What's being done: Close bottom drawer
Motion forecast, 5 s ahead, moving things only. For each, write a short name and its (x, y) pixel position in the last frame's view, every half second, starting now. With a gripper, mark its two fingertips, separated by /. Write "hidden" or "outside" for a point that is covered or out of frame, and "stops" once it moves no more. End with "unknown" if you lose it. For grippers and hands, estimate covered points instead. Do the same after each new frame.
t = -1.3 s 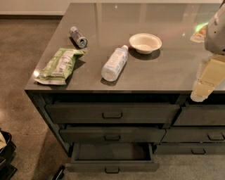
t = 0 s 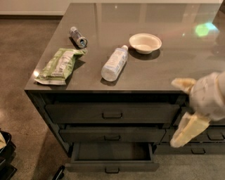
robot gripper with yellow fingers: (173, 83)/(174, 145) (169, 106)/(167, 158) (165, 129)/(159, 171) (162, 148)/(154, 179) (162, 157)/(154, 177) (160, 164)/(156, 173) (158, 167)/(156, 170) (155, 168)/(155, 170) (150, 171)/(150, 172) (147, 171)/(147, 173) (146, 168)/(146, 170)

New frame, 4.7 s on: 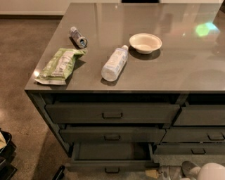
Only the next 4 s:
dark gray drawer with black handle: (112, 157) (112, 153) (112, 149) (112, 147) stops
robot gripper with yellow fingers: (146, 172)/(146, 174) (145, 166)/(145, 168) (144, 161)/(144, 163) (143, 156)/(143, 158) (142, 152)/(143, 154) (142, 151)/(142, 153) (142, 150)/(143, 153) (142, 151)/(142, 153) (140, 154)/(140, 156)

